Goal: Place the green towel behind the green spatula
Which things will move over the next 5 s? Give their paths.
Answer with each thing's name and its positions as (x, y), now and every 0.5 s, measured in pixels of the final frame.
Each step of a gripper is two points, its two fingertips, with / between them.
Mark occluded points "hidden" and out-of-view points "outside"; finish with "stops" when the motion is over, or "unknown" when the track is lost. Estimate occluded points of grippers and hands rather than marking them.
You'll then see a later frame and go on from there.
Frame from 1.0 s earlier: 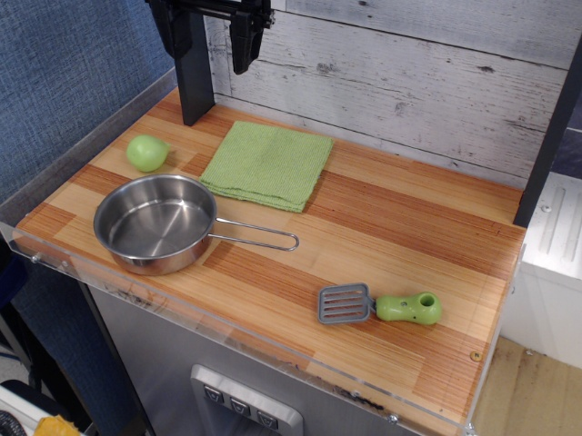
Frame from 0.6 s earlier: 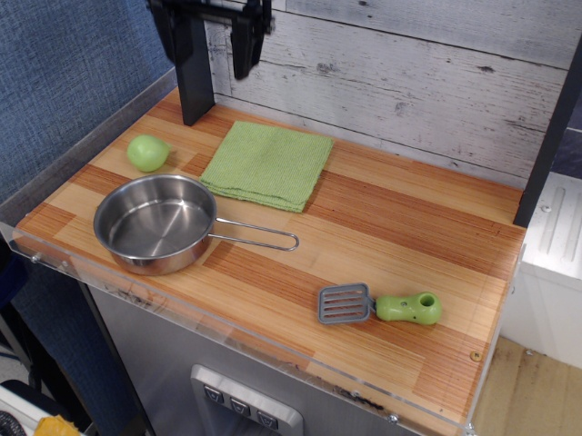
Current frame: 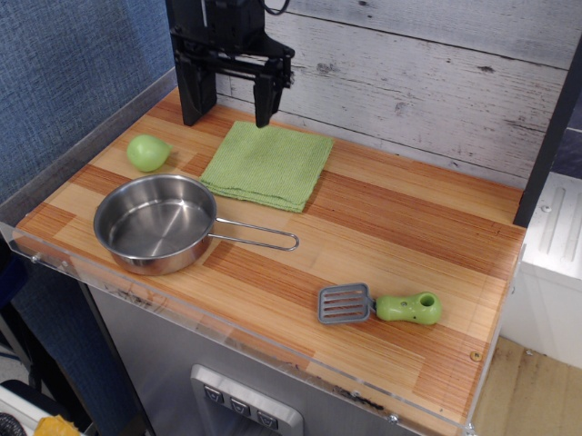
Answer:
green towel: (269, 164) (269, 165) (271, 166) (272, 167) (273, 168) (322, 181) (377, 203) (416, 237) (439, 258) (432, 255) (426, 252)
black robot gripper: (198, 113)/(262, 126) (219, 143)/(276, 157) (230, 154)/(285, 168) (241, 164)/(294, 179) (248, 172)/(300, 186) (298, 181)/(351, 198) (351, 200)/(404, 223) (389, 233)/(442, 265) (410, 253)/(465, 291) (405, 210)/(467, 242) (391, 132)/(463, 161)

